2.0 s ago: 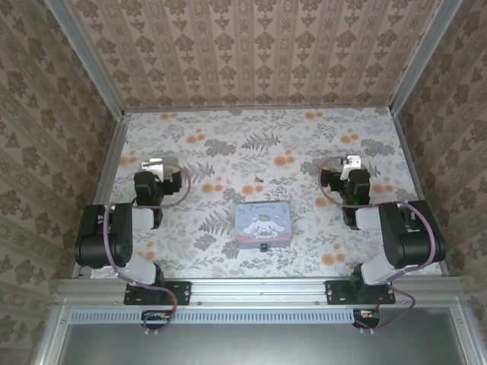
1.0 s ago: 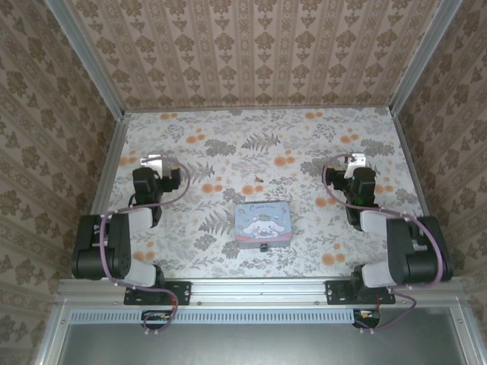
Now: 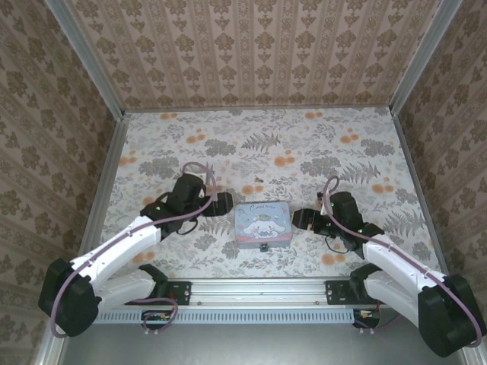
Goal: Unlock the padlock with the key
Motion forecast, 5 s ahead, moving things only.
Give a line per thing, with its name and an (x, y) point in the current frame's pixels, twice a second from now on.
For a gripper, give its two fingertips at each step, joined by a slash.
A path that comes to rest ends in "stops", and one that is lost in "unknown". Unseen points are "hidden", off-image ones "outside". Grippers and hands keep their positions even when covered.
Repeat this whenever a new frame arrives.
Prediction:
blue cartoon tin box: (263, 225) (260, 225) (252, 223) (224, 214) (214, 197) (218, 186) (221, 186) (221, 186) (221, 186) (221, 186) (226, 186)
small blue padlock: (264, 248) (261, 248) (254, 246) (228, 236) (219, 217) (223, 205) (226, 205) stops
robot's left gripper: (203, 201)/(228, 199) (221, 213)/(244, 210) (227, 224)/(248, 217) (197, 218)/(217, 204) (184, 210)/(204, 195) (194, 190)/(213, 178) (193, 182)/(212, 170) (193, 178)/(212, 166) (194, 180)/(213, 168) (194, 179)/(213, 167) (198, 177)/(216, 166)
robot's right gripper: (292, 217)/(306, 221) (286, 221)/(298, 225) (273, 226)/(281, 227) (241, 208)/(248, 209) (220, 183)/(228, 186) (235, 170)/(246, 175) (254, 168)/(267, 167) (257, 187)/(268, 181) (257, 184)/(266, 179) (260, 181)/(264, 179) (267, 185)/(267, 185)

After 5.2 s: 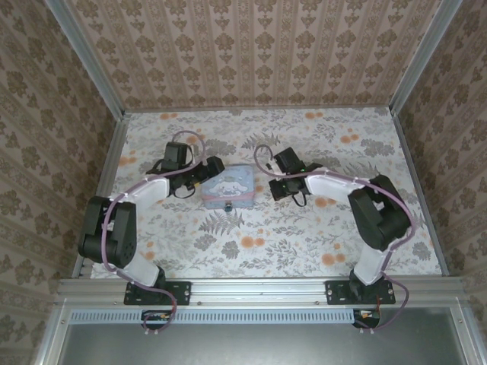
blue cartoon tin box: (228, 186) (252, 196) (256, 198) (257, 197) stops
small blue padlock: (228, 208) (249, 217) (252, 219) (255, 217) stops
small metal key: hidden hidden hidden hidden hidden (280, 175) (263, 170) (256, 167) (252, 164) stops
robot's left gripper: (203, 178)/(222, 168) (231, 187)/(250, 180) (225, 194)/(245, 186) (234, 199)/(255, 192) (215, 188)/(236, 179) (214, 171)/(235, 162) (236, 166)/(247, 149) (255, 169)/(260, 150) (257, 169)/(260, 148) (257, 170)/(259, 149) (253, 169)/(254, 151)
robot's right gripper: (275, 189)/(276, 189) (294, 199)/(295, 199) (292, 204)/(292, 204) (285, 195)/(286, 195) (297, 181)/(297, 181) (281, 169)/(282, 169) (264, 167)/(264, 167) (256, 165)/(256, 165) stops

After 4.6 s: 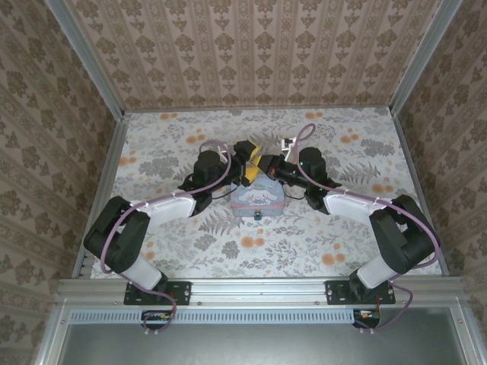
small metal key: (251, 163) (253, 164) (252, 164) (252, 164) (251, 163) (252, 163) (251, 162) (249, 154) (247, 145) (257, 148) (264, 150)
robot's left gripper: (257, 168)/(258, 148) (253, 169)/(253, 151) (253, 170)/(253, 150) (253, 169)/(253, 153) (252, 165)/(252, 152) (251, 163)/(251, 154) (251, 162)/(250, 157) (250, 159)/(250, 159) (246, 142)/(246, 142) (255, 145)/(255, 145) (263, 145)/(263, 145)
robot's right gripper: (254, 161)/(254, 161) (257, 163)/(257, 163) (257, 163)/(257, 163) (254, 161)/(254, 162) (255, 161)/(256, 162) (256, 161)/(256, 162) (257, 161)/(257, 162) (260, 163)/(261, 164) (275, 161)/(280, 165) (266, 157)/(270, 158) (264, 154)/(267, 155)

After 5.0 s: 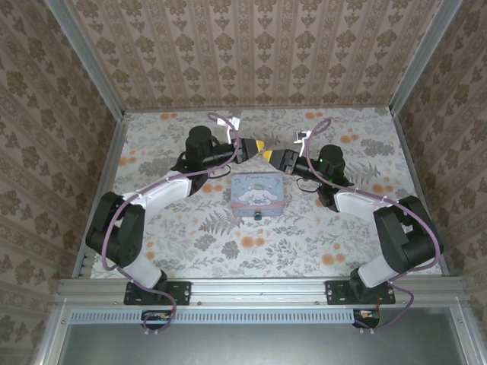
small metal key: (264, 150) (263, 152) (262, 153) (260, 155) (260, 162) (261, 167) (261, 168) (258, 168) stops
robot's left gripper: (263, 145)/(263, 145) (265, 146)/(265, 146) (265, 145)/(265, 145) (251, 149)/(258, 145) (246, 153)/(253, 144) (246, 167)/(255, 156) (251, 172)/(259, 159) (253, 165)/(256, 159) (253, 164)/(255, 160) (255, 163)/(255, 163) (252, 159)/(252, 158)
robot's right gripper: (264, 154)/(267, 155) (262, 155)/(264, 155) (261, 153)/(261, 153) (261, 155)/(261, 155) (261, 165)/(262, 165) (263, 175)/(263, 174) (260, 170)/(260, 169) (260, 169)/(261, 169) (259, 171)/(259, 171) (259, 172)/(259, 172) (263, 168)/(275, 161)

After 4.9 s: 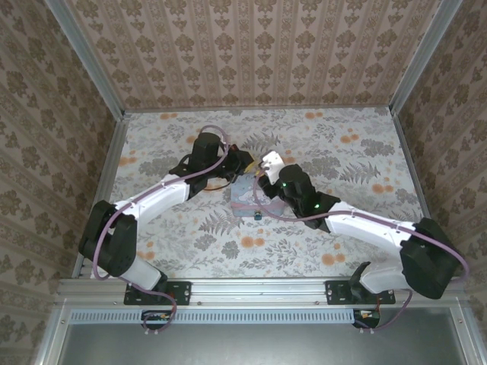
small metal key: (256, 169) (253, 162) (251, 156) (248, 150) (248, 149) (249, 149) (248, 149) (248, 149) (248, 149) (251, 154) (257, 166)
robot's left gripper: (254, 161)/(254, 161) (247, 149)/(247, 149) (245, 142)/(245, 142) (247, 140)/(247, 140) (250, 140)/(250, 140) (250, 140)/(250, 140) (250, 140)/(250, 140) (250, 140)/(250, 140) (250, 141)/(250, 141) (246, 141)/(249, 139) (235, 165)/(246, 162)
robot's right gripper: (259, 171)/(269, 165) (279, 160)/(290, 158) (267, 152)/(271, 156) (258, 147)/(259, 150) (253, 147)/(254, 149) (251, 149)/(252, 151) (250, 149)/(251, 151) (250, 149)/(250, 150) (250, 149)/(251, 149) (252, 152)/(252, 152) (259, 166)/(259, 166)

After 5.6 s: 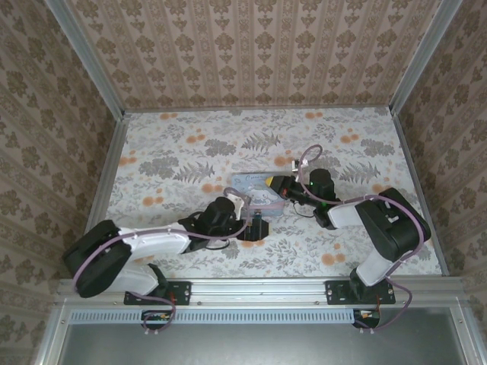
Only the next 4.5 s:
blue cartoon tin box: (258, 195) (256, 189) (256, 186) (258, 184) stops
small blue padlock: (258, 216) hidden hidden hidden (253, 201) (254, 200) (255, 201) hidden hidden hidden
robot's left gripper: (249, 225)/(268, 228) (247, 213)/(267, 214) (247, 209)/(266, 214) (250, 207)/(269, 216) (256, 204)/(273, 211) (256, 203)/(271, 205) (260, 207)/(273, 209) (259, 202)/(270, 202) (258, 203)/(265, 202) (258, 204)/(261, 203)

